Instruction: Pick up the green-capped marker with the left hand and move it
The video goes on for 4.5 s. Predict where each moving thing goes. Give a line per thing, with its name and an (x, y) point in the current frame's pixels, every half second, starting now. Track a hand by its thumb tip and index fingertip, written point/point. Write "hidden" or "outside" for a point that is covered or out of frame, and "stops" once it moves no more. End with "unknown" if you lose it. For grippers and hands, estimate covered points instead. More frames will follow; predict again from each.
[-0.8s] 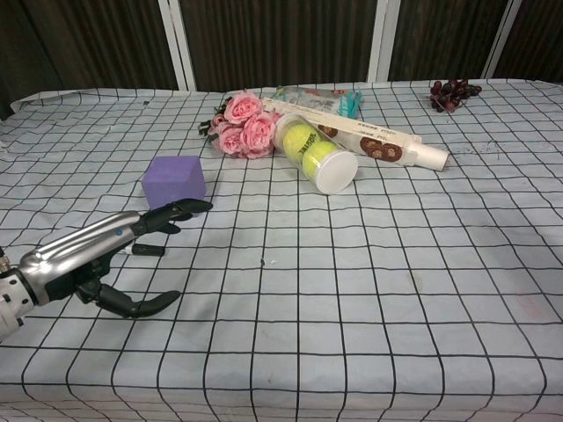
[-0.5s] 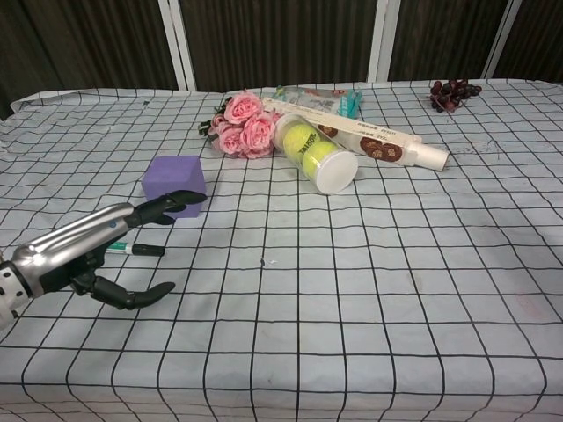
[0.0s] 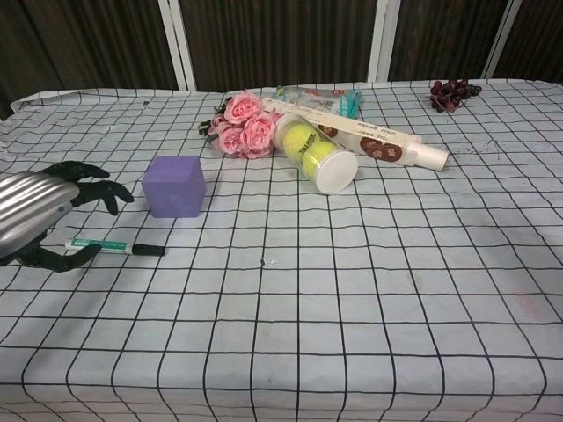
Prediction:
green marker with black cap: (115, 248) (115, 248) (114, 251) (104, 230) (86, 194) (96, 176) (152, 184) (211, 194) (155, 192) (120, 206)
purple cube: (174, 186) (174, 186) (174, 186) (174, 186) (174, 186) (182, 187) (217, 191) (278, 202) (290, 205) (290, 205)
five-fingered robot hand: (99, 247)/(133, 200) (91, 254)/(113, 226) (92, 256)/(104, 241) (85, 235)/(92, 221) (68, 203)/(73, 188) (80, 185)/(83, 172) (136, 192)/(140, 179) (191, 202)/(195, 188) (134, 201)/(139, 186) (96, 224)/(118, 183)

